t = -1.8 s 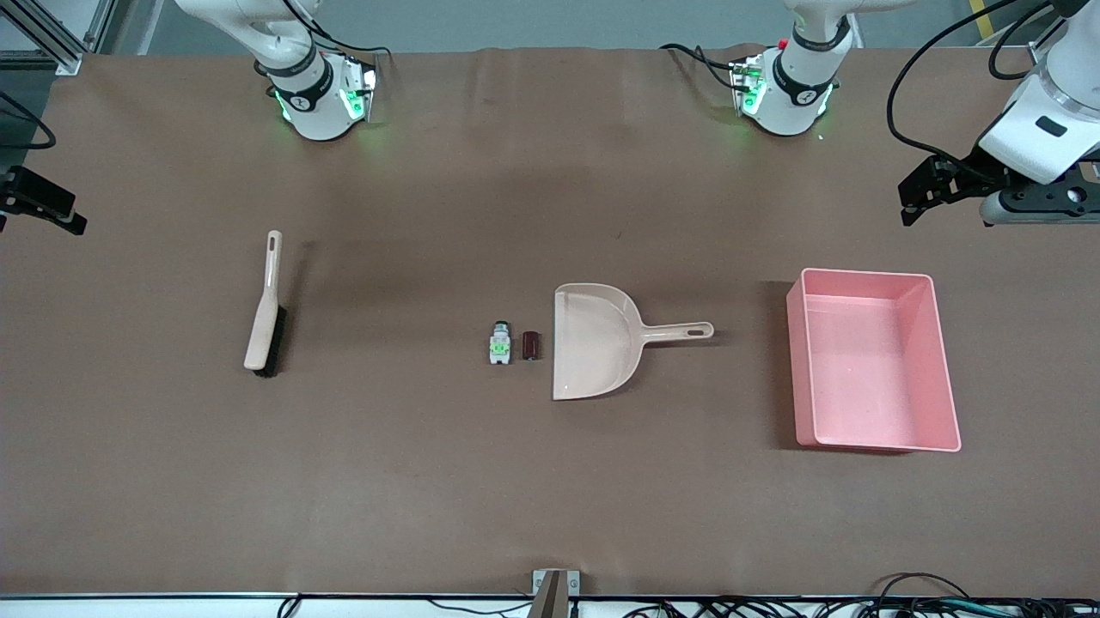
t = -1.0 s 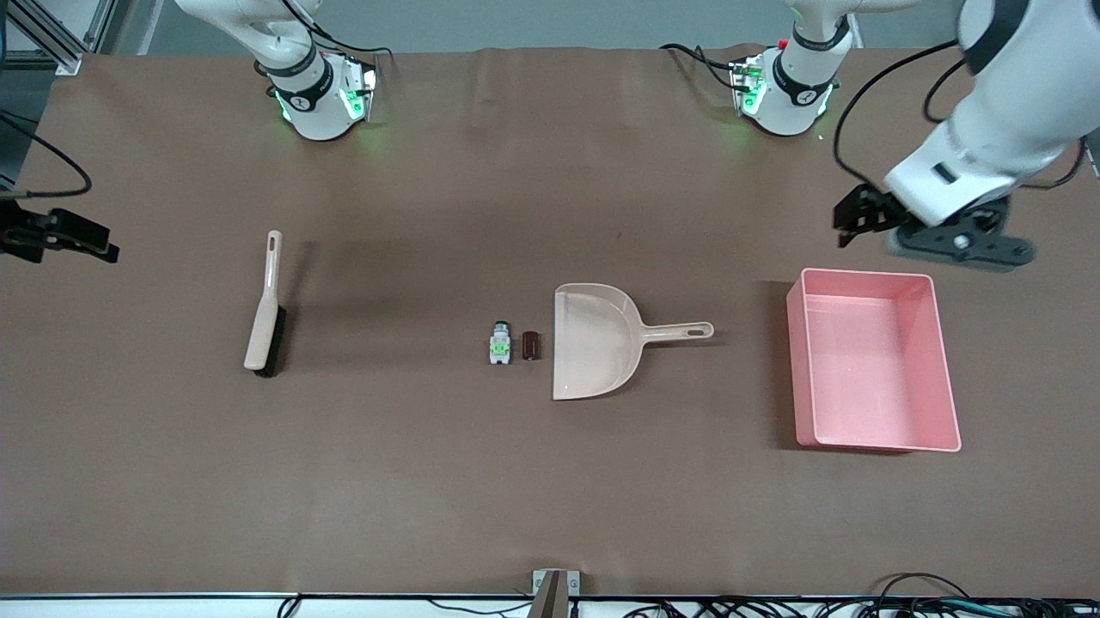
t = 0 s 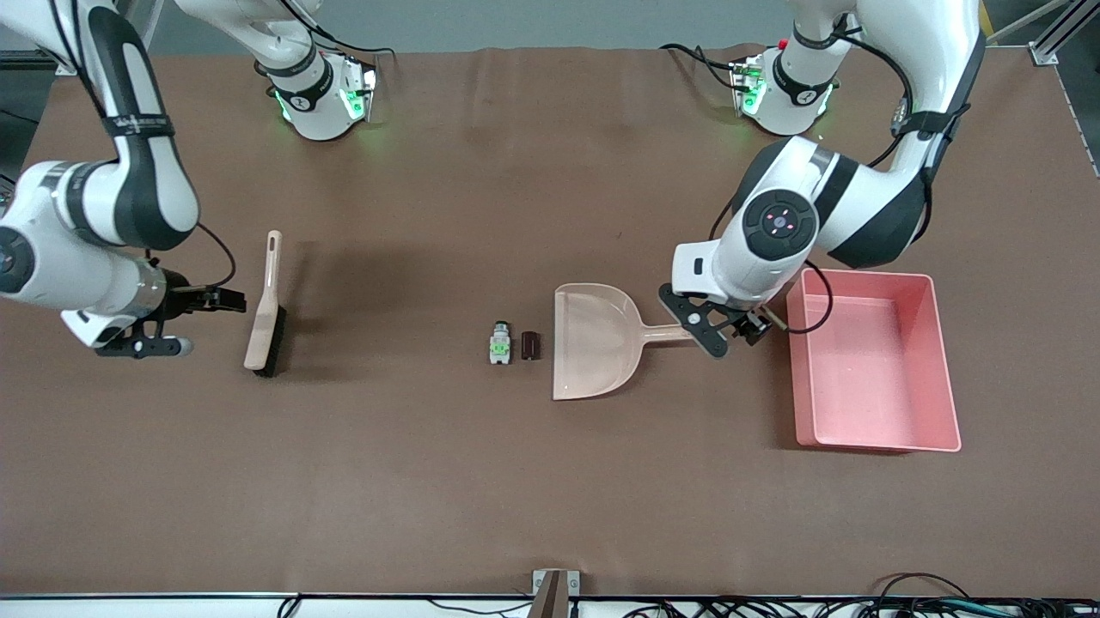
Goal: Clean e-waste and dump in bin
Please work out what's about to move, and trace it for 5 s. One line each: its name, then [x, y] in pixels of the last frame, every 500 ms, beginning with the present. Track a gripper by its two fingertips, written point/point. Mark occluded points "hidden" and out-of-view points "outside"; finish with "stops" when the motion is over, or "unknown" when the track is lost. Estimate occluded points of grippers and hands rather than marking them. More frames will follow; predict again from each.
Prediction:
beige hand brush: [266, 312] [266, 312] [266, 312] [270, 313] [274, 314] [294, 314] [340, 314] [406, 314] [446, 314] [478, 313] [500, 312]
robot's left gripper: [700, 295]/[736, 332] [684, 300]/[704, 341] [663, 312]/[673, 351] [656, 317]/[663, 354] [655, 323]/[659, 359] [654, 321]/[657, 357] [652, 324]/[654, 356] [659, 332]/[662, 360] stops
robot's right gripper: [191, 308]/[240, 307] [224, 302]/[269, 302] [239, 315]/[283, 315] [254, 319]/[288, 318] [262, 321]/[281, 321] [274, 323]/[295, 322] [331, 323]/[352, 325] [403, 322]/[423, 323] [451, 328]/[471, 329] [470, 324]/[489, 325] [494, 319]/[512, 320]

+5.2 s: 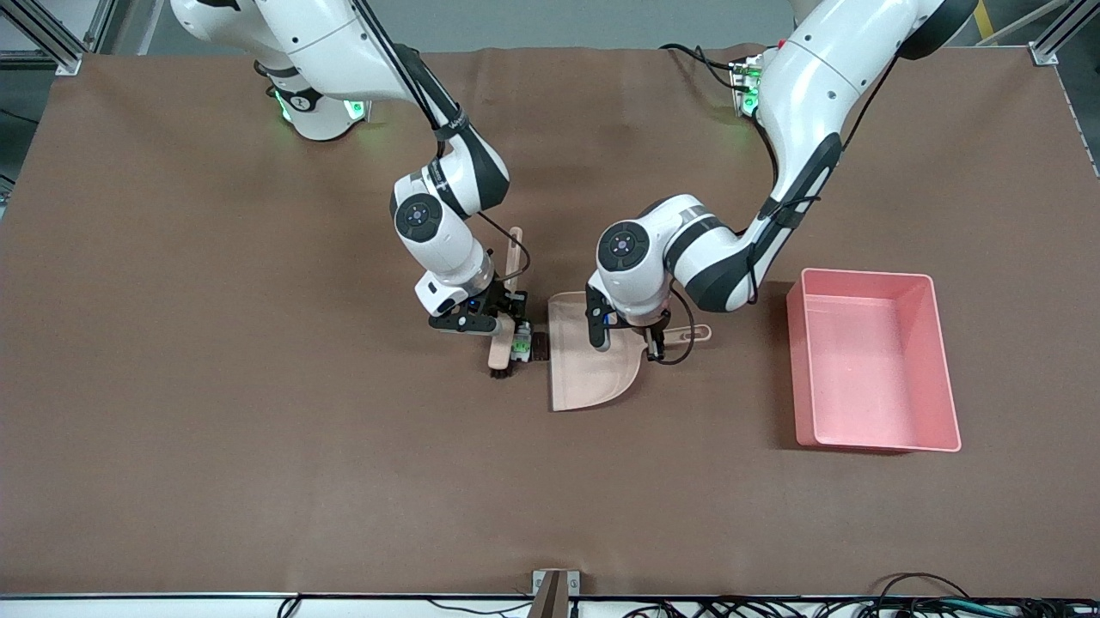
beige hand brush: [507, 311] [514, 312] [524, 313] [534, 314] [533, 315] [519, 316] [504, 317] [442, 320] [348, 325] [267, 328] [271, 319]
beige dustpan: [605, 348] [607, 347] [607, 343] [608, 340] [608, 339] [607, 341] [605, 343] [614, 356] [630, 378] [660, 401] [785, 434]
white and green switch component: [522, 342] [530, 342] [538, 342] [546, 342] [557, 340] [572, 337] [587, 334] [601, 343] [615, 359] [643, 376] [758, 403]
dark cylindrical capacitor: [540, 345] [545, 345] [551, 345] [557, 345] [568, 344] [584, 342] [600, 339] [620, 349] [642, 368] [678, 388] [796, 411]
robot's left gripper: [656, 334]/[658, 350] [658, 332]/[660, 348] [658, 329]/[660, 344] [656, 325]/[658, 340] [657, 325]/[659, 340] [657, 324]/[659, 340] [659, 326]/[660, 341] [645, 335]/[647, 351] [645, 347]/[648, 363] [714, 371]/[722, 389] [832, 408]/[848, 425]
robot's right gripper: [499, 318]/[518, 319] [507, 320]/[525, 321] [510, 322]/[529, 324] [525, 321]/[544, 322] [543, 313]/[561, 313] [574, 296]/[593, 295] [527, 316]/[546, 318] [428, 335]/[448, 337] [309, 338]/[330, 338] [251, 331]/[271, 333] [255, 318]/[274, 320]

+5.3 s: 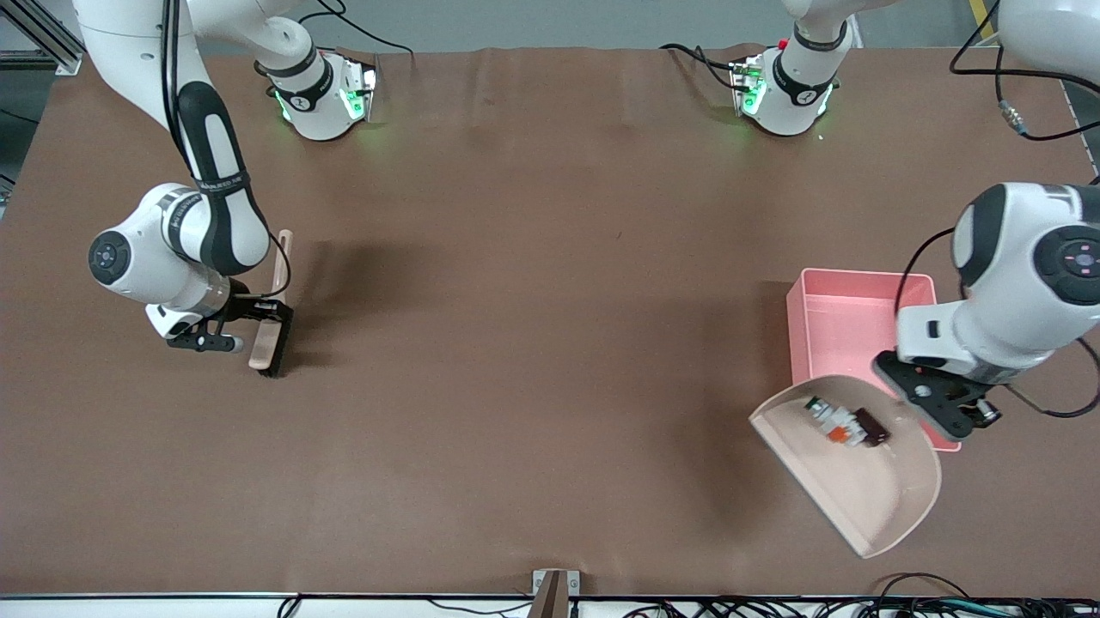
beige dustpan: [864, 455] [935, 411] [945, 374] [951, 364] [956, 366] [961, 371] [949, 383] [873, 391] [752, 385] [663, 369] [628, 350]
white and green switch component: [832, 421] [914, 375] [931, 341] [934, 333] [920, 331] hidden hidden hidden hidden hidden hidden
dark cylindrical capacitor: [871, 426] [949, 390] [964, 358] [952, 351] [932, 348] [870, 345] hidden hidden hidden hidden hidden
robot's left gripper: [908, 398]/[926, 415] [1001, 372]/[1015, 391] [1016, 345]/[1027, 363] [1030, 336]/[1037, 354] [1032, 349]/[1038, 367] [1041, 355]/[1046, 374] [1047, 373]/[1052, 393] [945, 376]/[951, 396] [810, 370]/[813, 388] [721, 355]/[724, 371] [682, 339]/[682, 354]
robot's right gripper: [266, 317]/[284, 318] [269, 316]/[287, 317] [252, 319]/[291, 319] [211, 337]/[256, 335] [142, 332]/[196, 322] [85, 293]/[147, 280] [70, 281]/[135, 274] [37, 271]/[109, 265] [52, 277]/[123, 275] [29, 278]/[104, 280] [39, 237]/[112, 238]

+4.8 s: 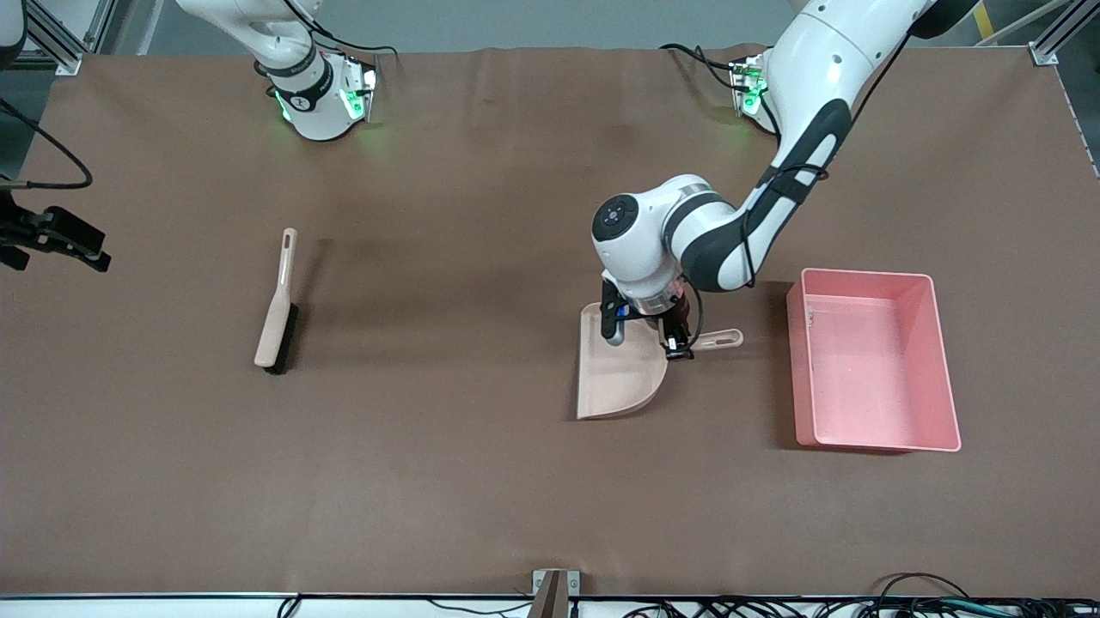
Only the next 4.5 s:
beige dustpan: [632, 359] [624, 346] [617, 337] stops
robot's left gripper: [686, 342]/[687, 357] [674, 330]/[674, 346] [669, 326]/[669, 341] [665, 318]/[668, 350] [696, 338]/[738, 375] [850, 380]/[917, 385] [968, 327]/[1042, 319] [963, 240]/[1038, 229] [945, 192]/[1020, 186] [916, 186]/[990, 186]
robot's right gripper: [29, 262]/[104, 264] [42, 224]/[115, 226] [33, 215]/[108, 216] stops

